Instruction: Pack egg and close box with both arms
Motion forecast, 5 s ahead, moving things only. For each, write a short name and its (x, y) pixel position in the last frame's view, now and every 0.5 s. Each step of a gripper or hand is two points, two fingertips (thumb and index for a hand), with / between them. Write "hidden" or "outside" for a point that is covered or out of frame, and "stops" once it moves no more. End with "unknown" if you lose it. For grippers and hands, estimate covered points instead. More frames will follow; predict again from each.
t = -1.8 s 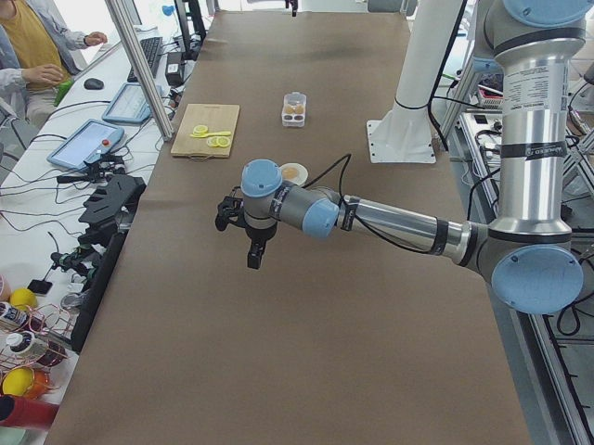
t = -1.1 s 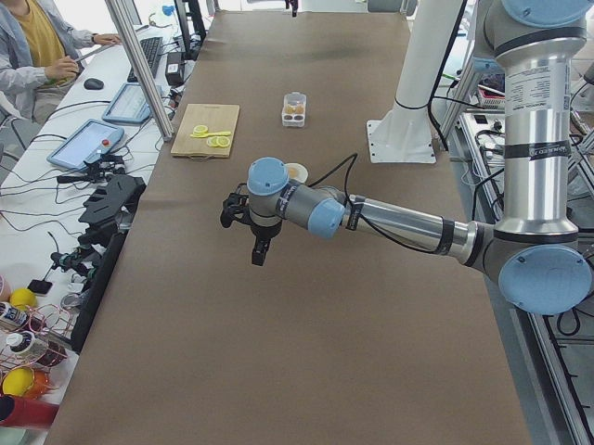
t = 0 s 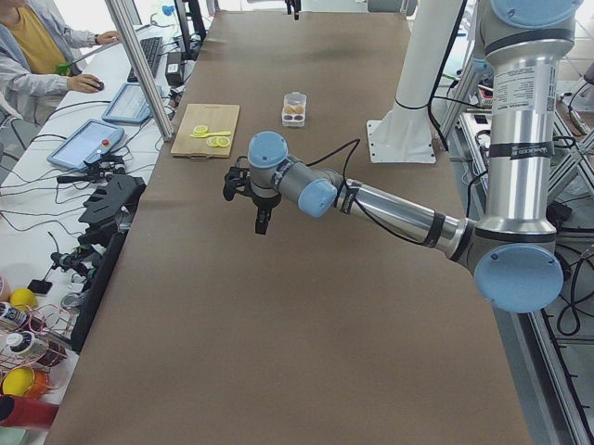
brown egg: hidden hidden (290, 173) (290, 173) (290, 173) (290, 173) (290, 173) (290, 173) (287, 158) (284, 138) (284, 123)
robot's left gripper: (263, 229)/(270, 203) (278, 182)/(278, 160) (291, 172)/(289, 157) (295, 174)/(293, 163) (293, 178)/(291, 166) (292, 180)/(290, 169) (292, 181)/(290, 170) (292, 180)/(290, 170) (292, 169)/(291, 159) (286, 143)/(285, 133) (281, 124)/(283, 115)
robot's right gripper: (298, 21)/(291, 16) (296, 27)/(290, 22) (294, 39)/(289, 33) stops

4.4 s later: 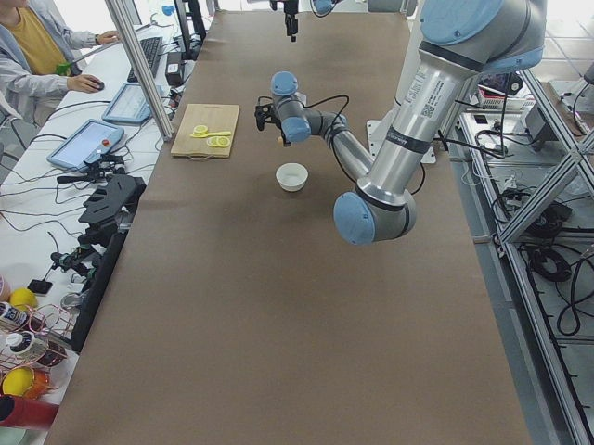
brown egg: (284, 140) (284, 125) (283, 110) (285, 105) (288, 109) (289, 109) (290, 108) (293, 107) stops
robot's left gripper: (287, 146)/(286, 136) (282, 126)/(283, 116) (280, 113)/(284, 104) (284, 112)/(290, 105) (286, 114)/(292, 109) (286, 110)/(293, 106) (287, 112)/(294, 108) (291, 111)/(298, 107) stops

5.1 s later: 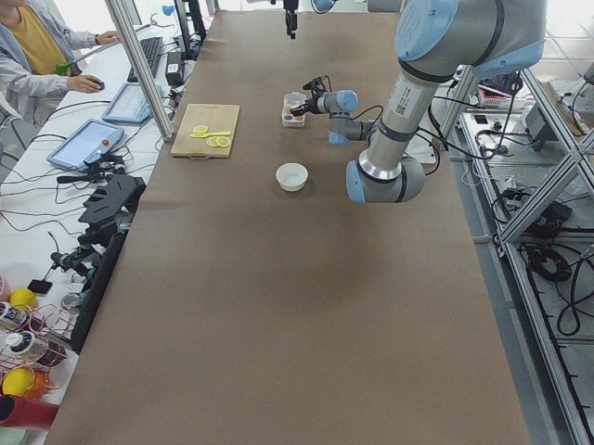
robot's left gripper: (292, 110)/(304, 103) (287, 99)/(301, 90) (274, 110)/(284, 101) (286, 122)/(286, 122) stops
robot's right gripper: (294, 41)/(290, 37) (293, 40)/(290, 37) (291, 53)/(288, 48) (292, 66)/(288, 61) (293, 72)/(290, 66) (291, 81)/(288, 74) (290, 83)/(287, 76) (291, 88)/(289, 81) (293, 90)/(292, 87) stops

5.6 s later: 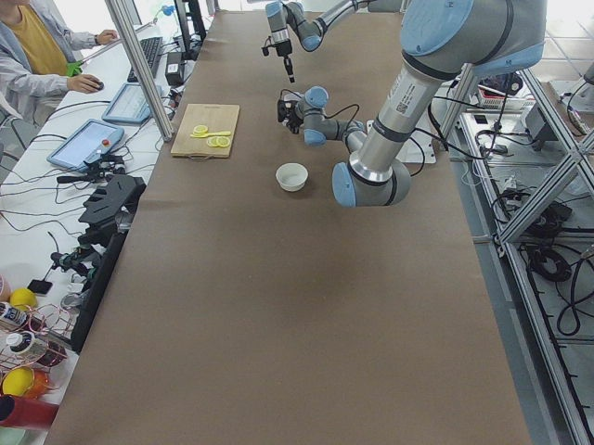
robot's right gripper: (293, 84)/(293, 84) (292, 88)/(292, 88) (291, 92)/(291, 92) (291, 93)/(291, 93) (291, 94)/(291, 94) (292, 94)/(292, 94) (290, 92)/(290, 92) (294, 95)/(294, 95) (296, 96)/(296, 96) (295, 95)/(295, 95) (293, 92)/(293, 92)

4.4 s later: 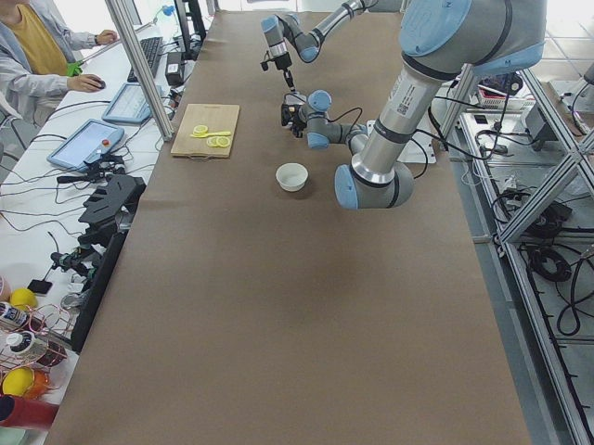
robot's right gripper: (295, 95)/(295, 95) (293, 93)/(293, 93) (292, 90)/(292, 90) (291, 89)/(291, 89) (293, 90)/(293, 90) (295, 92)/(295, 92) (296, 94)/(296, 94) (296, 96)/(296, 96) (296, 100)/(296, 100) (295, 100)/(295, 100) (281, 68)/(281, 68)

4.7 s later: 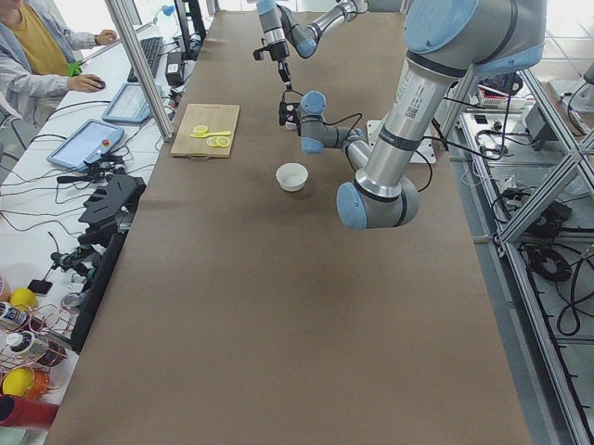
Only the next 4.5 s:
hand on the left: (97, 80)/(103, 83) (97, 80)/(103, 83) (97, 80)/(103, 83) (97, 80)/(103, 83) (97, 80)/(103, 83) (97, 80)/(103, 83) (59, 69)/(76, 76) (41, 66)/(60, 76) (35, 68)/(52, 82) (29, 70)/(44, 87)
robot's left gripper: (298, 125)/(298, 125) (288, 126)/(288, 126) (263, 169)/(266, 153) (229, 235)/(241, 209) (236, 297)/(251, 269) (243, 310)/(258, 282) stops
robot's right gripper: (290, 92)/(290, 92) (275, 50)/(275, 50) (275, 31)/(275, 29) (284, 18)/(282, 11) (290, 15)/(286, 6) (289, 13)/(285, 4) (289, 13)/(286, 4) (289, 13)/(286, 5) (291, 13)/(287, 5) (295, 13)/(291, 5)

